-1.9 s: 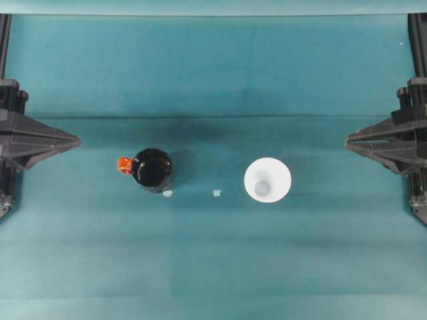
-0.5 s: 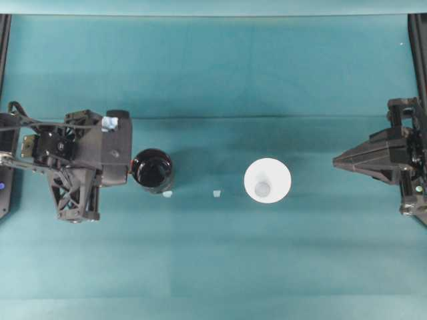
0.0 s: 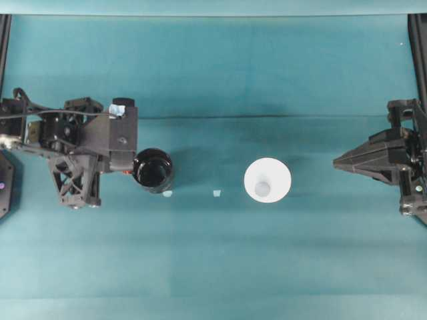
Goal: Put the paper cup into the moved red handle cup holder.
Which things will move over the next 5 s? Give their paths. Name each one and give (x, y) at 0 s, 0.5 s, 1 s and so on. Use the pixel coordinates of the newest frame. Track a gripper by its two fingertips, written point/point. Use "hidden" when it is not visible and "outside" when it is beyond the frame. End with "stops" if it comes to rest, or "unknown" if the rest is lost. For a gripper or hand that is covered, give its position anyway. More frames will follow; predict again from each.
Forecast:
black cup holder with red handle: (149, 170) (149, 170) (149, 170) (149, 170) (149, 170) (151, 168) (162, 160) (191, 161) (211, 171) (213, 179) (212, 181)
robot's left gripper: (121, 167)/(121, 168) (128, 147)/(125, 190) (132, 148)/(129, 189) (128, 152)/(126, 191) (130, 149)/(128, 187) (133, 149)/(132, 185) (138, 159)/(137, 171) (180, 155)/(180, 168) (194, 170)/(192, 183) (195, 175)/(194, 187) (194, 177)/(192, 190)

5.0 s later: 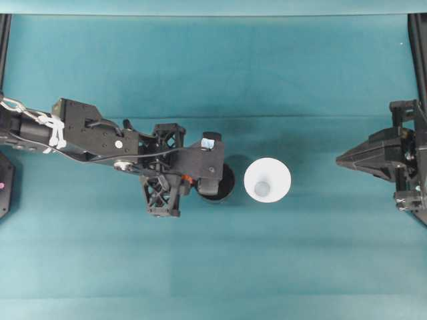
white paper cup: (268, 180) (268, 180) (268, 180) (268, 180) (268, 180) (268, 179) (268, 177) (268, 176) (244, 168) (217, 159) (218, 165)
robot's left gripper: (194, 177)/(193, 189) (198, 168)/(196, 192) (197, 163)/(193, 202) (165, 154)/(161, 195) (159, 154)/(157, 195) (156, 155)/(155, 196) (156, 155)/(154, 196) stops
robot's right gripper: (341, 159)/(341, 159) (341, 161)/(341, 161) (341, 160)/(341, 160) (327, 151)/(332, 135) (272, 165)/(290, 127) (261, 175)/(280, 138) (265, 171)/(275, 153) (270, 164)/(270, 164) (249, 133)/(249, 133) (220, 147)/(220, 147) (223, 155)/(223, 155)

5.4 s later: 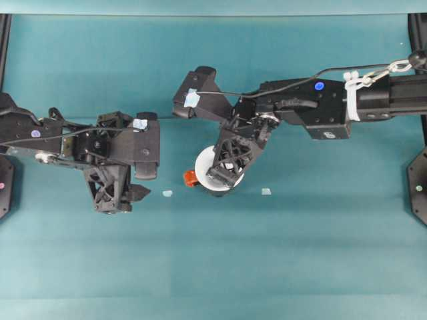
robot's left gripper: (153, 156)/(151, 197) (152, 156)/(150, 197) (149, 156)/(148, 197) (141, 151)/(143, 192) (143, 150)/(145, 190) (142, 150)/(144, 190) (141, 150)/(143, 190) (141, 150)/(143, 190) (141, 150)/(143, 190) (144, 153)/(146, 192) (151, 152)/(153, 192)
robot's right gripper: (223, 155)/(223, 155) (219, 164)/(227, 150) (215, 150)/(234, 111) (244, 149)/(260, 106) (286, 147)/(294, 99) (294, 157)/(301, 109) (294, 157)/(301, 110) (295, 160)/(302, 113) (297, 162)/(303, 116) stops

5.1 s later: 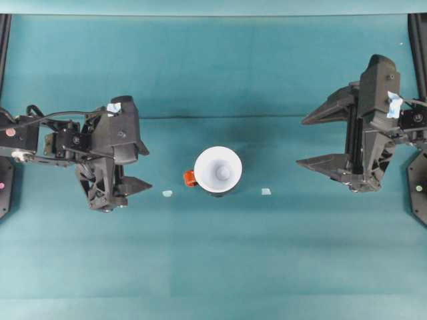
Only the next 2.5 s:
robot's left gripper: (151, 152)/(153, 192) (151, 152)/(153, 192) (150, 155)/(152, 195) (149, 155)/(151, 195) (137, 155)/(138, 196) (139, 154)/(140, 195)
robot's right gripper: (299, 164)/(305, 119) (303, 164)/(309, 118) (306, 165)/(312, 120) (307, 167)/(313, 122) (311, 169)/(317, 124) (312, 169)/(318, 125)

